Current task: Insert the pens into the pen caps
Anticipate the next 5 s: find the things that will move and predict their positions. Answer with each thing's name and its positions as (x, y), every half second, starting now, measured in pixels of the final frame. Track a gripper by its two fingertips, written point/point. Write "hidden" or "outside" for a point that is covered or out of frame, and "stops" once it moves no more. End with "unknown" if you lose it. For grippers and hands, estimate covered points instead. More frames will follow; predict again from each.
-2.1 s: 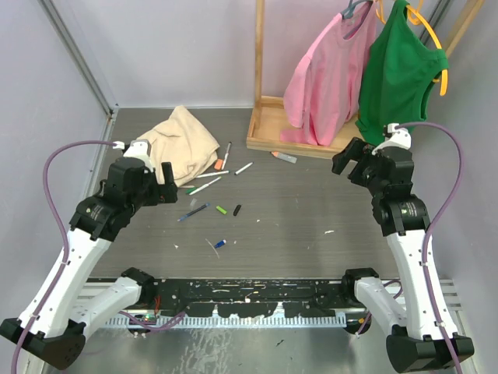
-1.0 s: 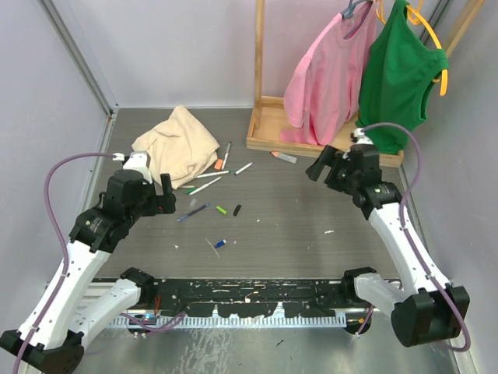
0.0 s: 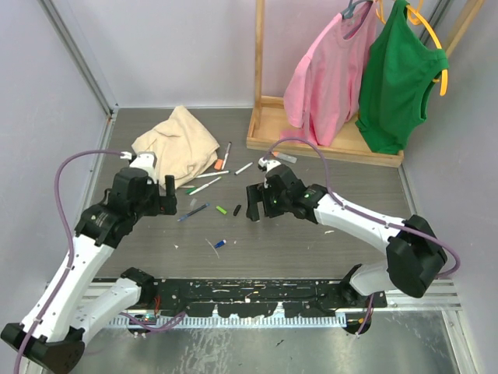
blue pen: (194, 212) (194, 212) (194, 212) (194, 212) (194, 212) (194, 215) (194, 220) (196, 206) (205, 193) (209, 185) (206, 185)
robot's left gripper: (144, 199)/(174, 199) (131, 207)/(162, 204) (124, 212)/(155, 207) (123, 212)/(155, 206) (124, 212)/(155, 206) (124, 212)/(156, 206) (128, 212)/(159, 207) (133, 203)/(161, 198) (165, 185)/(185, 181) (187, 175)/(199, 171) (209, 179)/(213, 178)
robot's right gripper: (248, 215)/(270, 208) (225, 205)/(243, 193) (204, 213)/(208, 194) (199, 216)/(197, 201) (199, 218)/(197, 208) (198, 214)/(198, 213) (198, 224)/(199, 222) (202, 211)/(203, 209) (212, 194)/(213, 193) (210, 191)/(211, 190) (204, 191)/(205, 190)

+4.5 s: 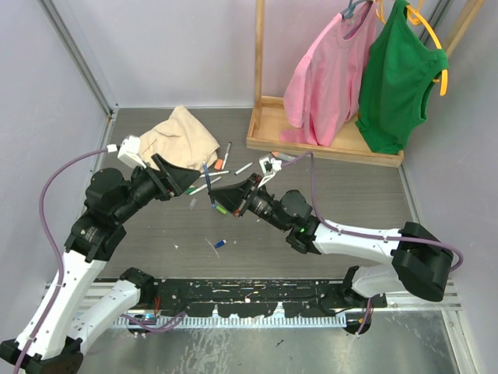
blue pen: (209, 185) (206, 185) (203, 185) (203, 185) (204, 183) (205, 178) (199, 181) (187, 190) (168, 202) (162, 212) (172, 220)
robot's left gripper: (187, 175)/(198, 171) (209, 179)/(213, 178) (211, 179)/(213, 179) (210, 181)/(211, 181) (209, 182)/(216, 182) (212, 181)/(214, 181) (209, 182)/(210, 182) (195, 193)/(197, 193) (168, 206)/(170, 206) (161, 215)/(164, 216) (177, 224)/(179, 225)
robot's right gripper: (210, 191)/(211, 190) (204, 191)/(205, 190) (204, 195)/(209, 190) (204, 198)/(205, 197) (205, 194)/(207, 193) (206, 189)/(207, 188) (204, 195)/(211, 189) (225, 211)/(240, 203) (224, 219)/(238, 205) (220, 198)/(231, 188) (227, 202)/(238, 193)

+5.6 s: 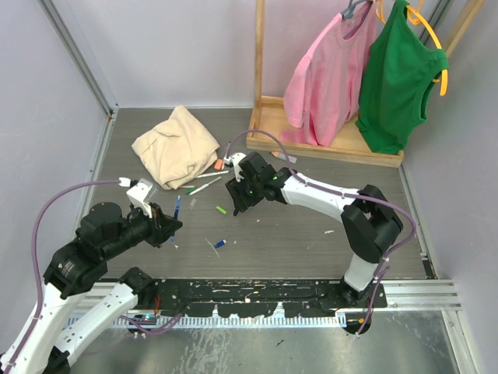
blue pen: (175, 219) (159, 213) (155, 212) (154, 212) (153, 212) (153, 212) (150, 211) (149, 209) (154, 207) stops
clear pen cap: (193, 203) (193, 203) (193, 203) (193, 203) hidden hidden hidden (263, 214) (272, 225) stops
robot's left gripper: (179, 221)/(181, 222) (161, 214)/(164, 214) (157, 214)/(160, 214) (157, 214)/(159, 214) (157, 214)/(159, 214) (156, 214)/(159, 214) (152, 213)/(155, 213) (151, 211)/(154, 211) (158, 211)/(160, 211) stops
robot's right gripper: (235, 207)/(247, 198) (201, 205)/(213, 200) (189, 197)/(203, 197) (188, 200)/(202, 200) (187, 203)/(197, 201) (191, 208)/(194, 206) (209, 196)/(212, 195) (265, 213)/(269, 212) (271, 224)/(277, 222) stops

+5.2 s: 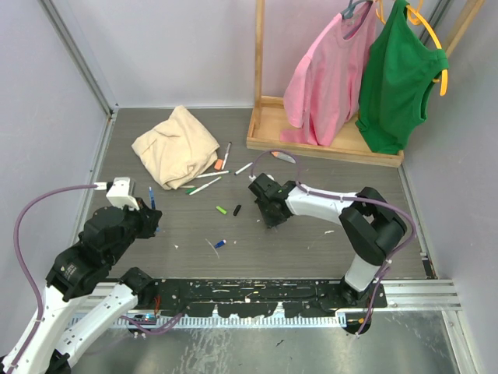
blue pen: (154, 209) (165, 209) (193, 204) (235, 225) (244, 216) (244, 211) (244, 210) (242, 211) (241, 212) (238, 212) (236, 206)
clear pen cap: (274, 228) hidden hidden (259, 186) (258, 180) (254, 181) (251, 184) (249, 186) (247, 190) (243, 190) (238, 184)
robot's left gripper: (157, 211)/(159, 211) (167, 212)/(169, 212) (194, 207)/(196, 207) (235, 227)/(237, 229) (246, 219)/(248, 221) (245, 214)/(247, 216) (245, 214)/(247, 216) (244, 214)/(246, 216) (242, 215)/(244, 216) (240, 213)/(242, 215) (238, 212)/(241, 213)
robot's right gripper: (271, 225)/(275, 224) (268, 209)/(271, 207) (266, 183)/(269, 183) (259, 184)/(261, 183) (259, 177)/(260, 176) (254, 179)/(254, 178) (252, 181)/(252, 180) (248, 185)/(249, 183) (245, 189)/(246, 188) (242, 191)/(242, 188) (237, 197)/(238, 193)

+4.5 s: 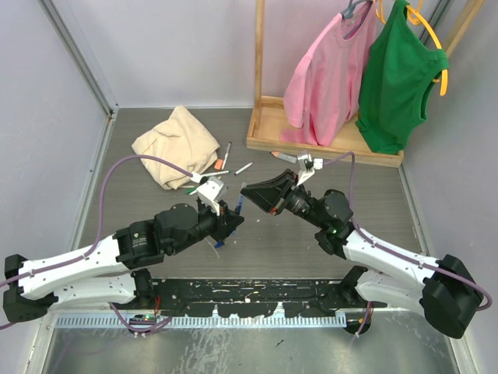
blue pen: (238, 212) (236, 205) (232, 202) (235, 205) (240, 211) (242, 213) (242, 213) (242, 213) (241, 214) (234, 227) (231, 223)
clear pen cap: (243, 190) (238, 183) (233, 180) (238, 183) (245, 191) (247, 193) (247, 193) hidden hidden hidden (243, 203)
robot's left gripper: (239, 213)/(241, 215) (239, 210)/(241, 211) (234, 205)/(237, 207) (236, 209)/(238, 211) (242, 214)/(244, 215) (243, 215)/(245, 217) (244, 215)/(246, 217) (244, 215)/(246, 216) (243, 214)/(245, 216) (235, 227)/(237, 229) (231, 223)/(233, 225)
robot's right gripper: (241, 191)/(242, 189) (236, 200)/(238, 196) (246, 197)/(250, 190) (247, 172)/(255, 168) (241, 176)/(250, 172) (241, 182)/(248, 178) (241, 185)/(246, 181) (241, 186)/(244, 184) (239, 189)/(242, 187) (232, 205)/(235, 204) (224, 217)/(227, 216)

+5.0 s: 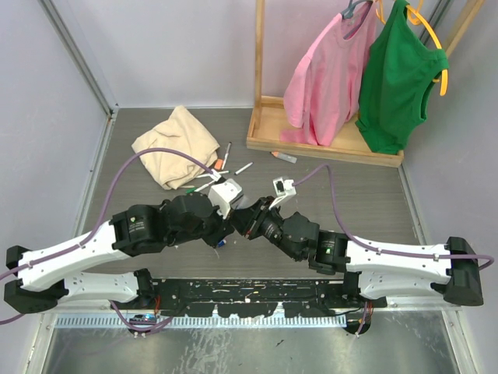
blue pen: (230, 223) (242, 205) (249, 198) (247, 199) (249, 200) (248, 198) (249, 197) (267, 190) (286, 207) (296, 221) (295, 224)
clear pen cap: (243, 203) (250, 183) (256, 175) (251, 177) (253, 177) (252, 176) (253, 175) (269, 168) hidden hidden (289, 208)
robot's left gripper: (231, 223)/(233, 225) (243, 206)/(245, 208) (250, 200)/(252, 202) (249, 203)/(251, 205) (251, 204)/(253, 206) (250, 204)/(252, 205) (246, 202)/(252, 207) (238, 200)/(250, 208) (213, 194)/(228, 199) (194, 199)/(210, 203) (194, 203)/(209, 207)
robot's right gripper: (224, 216)/(227, 216) (232, 193)/(235, 192) (243, 187)/(251, 183) (258, 194)/(266, 188) (243, 197)/(250, 192) (243, 196)/(248, 193) (244, 194)/(246, 193) (263, 185)/(265, 184) (284, 200)/(286, 199) (297, 216)/(299, 216) (295, 219)/(300, 219)

